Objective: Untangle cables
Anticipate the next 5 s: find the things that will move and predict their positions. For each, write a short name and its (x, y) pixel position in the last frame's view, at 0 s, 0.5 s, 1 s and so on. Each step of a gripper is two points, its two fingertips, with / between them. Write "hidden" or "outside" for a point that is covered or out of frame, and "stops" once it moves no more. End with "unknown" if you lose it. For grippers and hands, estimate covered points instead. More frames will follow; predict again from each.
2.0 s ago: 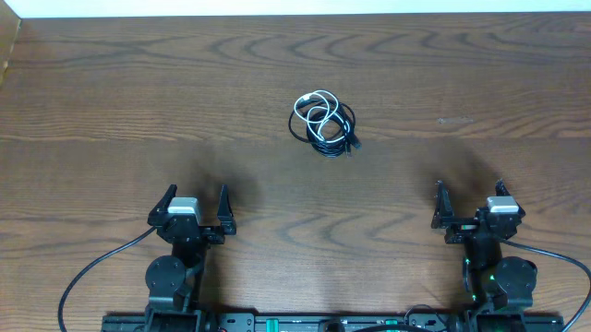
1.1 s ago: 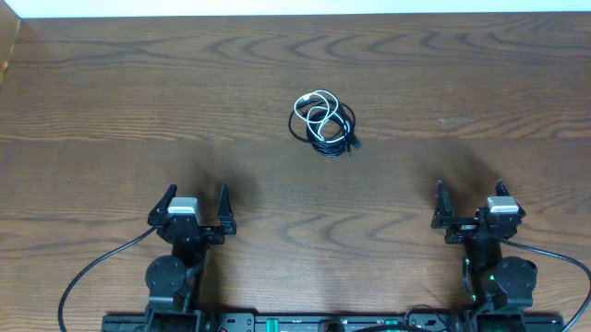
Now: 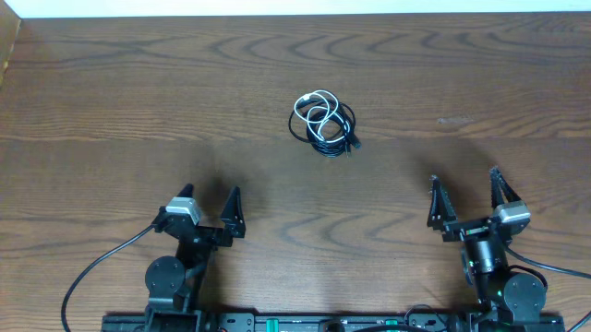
white cable: (320, 114) (320, 114) (320, 114) (320, 114) (320, 114) (320, 114) (320, 114) (317, 113) (309, 110) (304, 110) (304, 110)
robot's left gripper: (194, 187)/(237, 190) (203, 177)/(246, 188) (230, 154)/(269, 153) (244, 168)/(278, 160) stops
robot's right gripper: (436, 181)/(487, 172) (445, 178)/(505, 156) (404, 122)/(442, 106) (348, 104)/(390, 100) (322, 100)/(357, 90) (311, 111)/(331, 98) (316, 102)/(324, 97) (315, 99)/(315, 99) (331, 25)/(331, 25) (337, 36)/(362, 28) (282, 78)/(318, 86)

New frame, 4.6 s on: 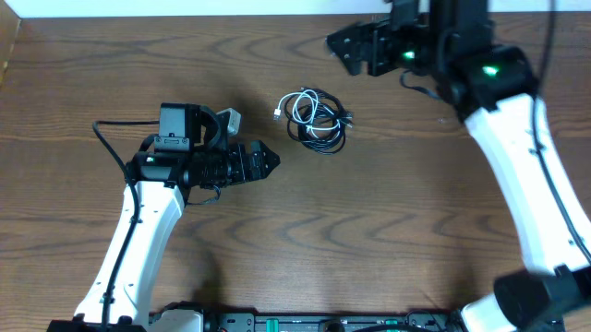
white cable: (304, 110) (304, 110) (304, 110) (304, 110) (305, 111) (315, 119) (329, 129) (329, 130) (329, 130) (328, 119) (327, 106)
black cable: (319, 123) (319, 123) (319, 123) (319, 123) (317, 122) (307, 120) stops
robot's right gripper: (326, 44)/(363, 35) (278, 86)/(311, 96) (289, 94)/(310, 103) (294, 98)/(299, 99) (298, 85)/(298, 85) (317, 25)/(317, 25) (324, 42)/(372, 42) (326, 103)/(358, 85) (323, 116)/(339, 104) (331, 107)/(331, 107) (337, 61)/(337, 61)

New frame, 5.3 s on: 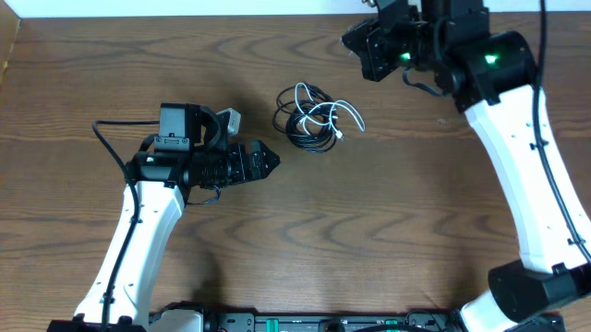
robot's left gripper: (244, 168)/(278, 160) (244, 168)/(278, 160) (244, 168)/(278, 160) (244, 168)/(278, 160) (244, 168)/(278, 160) (244, 168)/(278, 160) (244, 168)/(278, 160) (256, 146)/(286, 133) (293, 84)/(320, 61) (339, 123)/(361, 90) (338, 112)/(348, 96)
robot's right gripper: (344, 40)/(345, 40) (331, 84)/(360, 63) (338, 109)/(349, 100) (339, 112)/(347, 106) (342, 107)/(342, 107) (338, 66)/(338, 66) (332, 63)/(362, 50) (390, 53)/(433, 53) (382, 76)/(423, 78) (406, 73)/(450, 78) (412, 73)/(455, 78)

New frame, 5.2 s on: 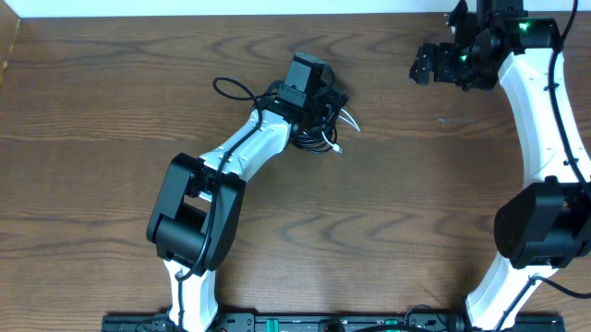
white cable: (324, 115) (324, 115) (326, 113) (336, 105) (343, 100) (326, 65) (327, 58) (334, 60) (333, 56) (299, 51) (275, 73)
black cable: (307, 120) (307, 120) (308, 120) (317, 122) (350, 135) (325, 114) (317, 108) (329, 117) (345, 115) (349, 117) (344, 121)
robot's left gripper: (339, 110)/(347, 97) (341, 107)/(344, 101) (351, 99)/(352, 98) (362, 70)/(363, 69) (354, 47)/(355, 46) outside outside (341, 1)/(342, 0) (291, 2)/(292, 1) outside (231, 41)/(232, 40)
robot's right gripper: (412, 73)/(455, 78) (412, 73)/(455, 78) (412, 73)/(455, 78) (408, 73)/(451, 78) (394, 88)/(431, 95) (354, 73)/(381, 80) (322, 72)/(343, 81) (340, 79)/(341, 79) (379, 87)/(381, 88) (381, 89)/(400, 93) (365, 87)/(404, 95)

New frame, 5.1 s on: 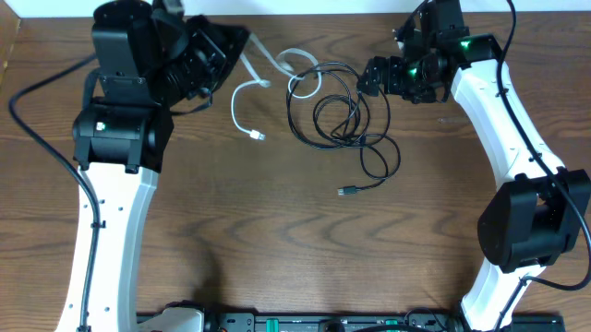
white cable: (272, 79) (271, 68) (272, 71) (275, 78) (289, 85) (291, 75) (265, 55) (245, 74) (239, 92) (287, 103) (294, 97)
black cable: (343, 122) (312, 133) (294, 141) (292, 143) (328, 124) (367, 110) (378, 116) (359, 120) (342, 127) (338, 140) (339, 141)
robot's left gripper: (244, 34)/(245, 32) outside outside outside (282, 16)/(282, 14) (240, 64)/(241, 63) (133, 11)/(133, 9) (103, 45)/(102, 43) (209, 45)/(209, 43) (287, 11)/(287, 9) (279, 3)/(279, 1)
robot's right gripper: (360, 86)/(398, 93) (393, 91)/(393, 91) (338, 84)/(360, 82) (287, 105)/(312, 92) (308, 101)/(308, 101) (426, 68)/(426, 68) (433, 73)/(433, 73) (447, 78)/(453, 80) (374, 77)/(406, 78) (306, 110)/(320, 91) (306, 108)/(318, 89)

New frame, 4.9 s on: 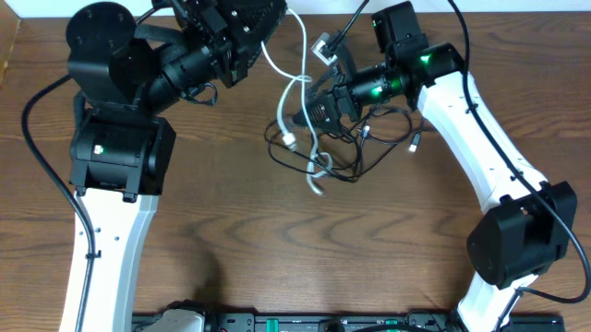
white cable: (295, 101) (289, 81) (288, 84) (286, 87) (276, 96) (259, 110) (248, 116) stops
black cable: (340, 144) (337, 130) (337, 131) (337, 132) (336, 135) (334, 137) stops
robot's left gripper: (281, 4)/(281, 2) (277, 1)/outside (277, 1)/outside (275, 7)/(275, 5) (217, 65)/(218, 63) (208, 62)/(209, 61) (211, 50)/(211, 49) (210, 45)/(210, 43) (214, 45)/(215, 43) (214, 45)/(215, 43) (212, 55)/(212, 53)
robot's right gripper: (296, 117)/(307, 97) (314, 111)/(321, 93) (279, 117)/(286, 102) (285, 102)/(285, 102) (336, 63)/(336, 63) (331, 81)/(344, 69) (274, 131)/(289, 112) (248, 145)/(259, 123) (251, 134)/(261, 120) (254, 128)/(259, 122) (257, 125)/(257, 125)

